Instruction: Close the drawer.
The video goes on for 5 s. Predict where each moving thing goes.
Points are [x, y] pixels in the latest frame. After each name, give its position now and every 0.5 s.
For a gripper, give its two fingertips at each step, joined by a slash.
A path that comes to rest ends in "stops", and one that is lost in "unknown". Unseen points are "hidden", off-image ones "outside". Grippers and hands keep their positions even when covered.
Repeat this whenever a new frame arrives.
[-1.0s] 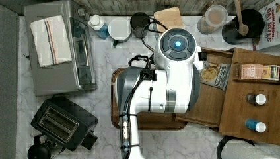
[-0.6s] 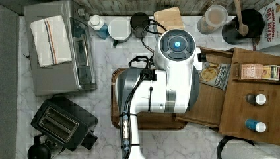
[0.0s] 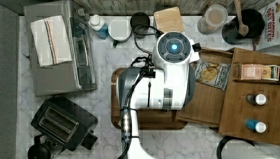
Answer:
wooden drawer with black handle: [206, 86] [206, 86] [206, 86] [206, 86] [206, 86] [210, 87] [221, 89] [235, 91] [240, 92] stops
bag of chips: [210, 73] [210, 73] [210, 73] [210, 73] [210, 73] [214, 74] [224, 76] hidden hidden hidden hidden
gripper: [165, 69]/[161, 67] [167, 64]/[164, 63] [158, 67]/[154, 66] [157, 73]/[154, 73] [163, 71]/[159, 71] [173, 73]/[169, 73] [183, 75]/[180, 75] [200, 79]/[196, 79] [213, 82]/[209, 82] stops

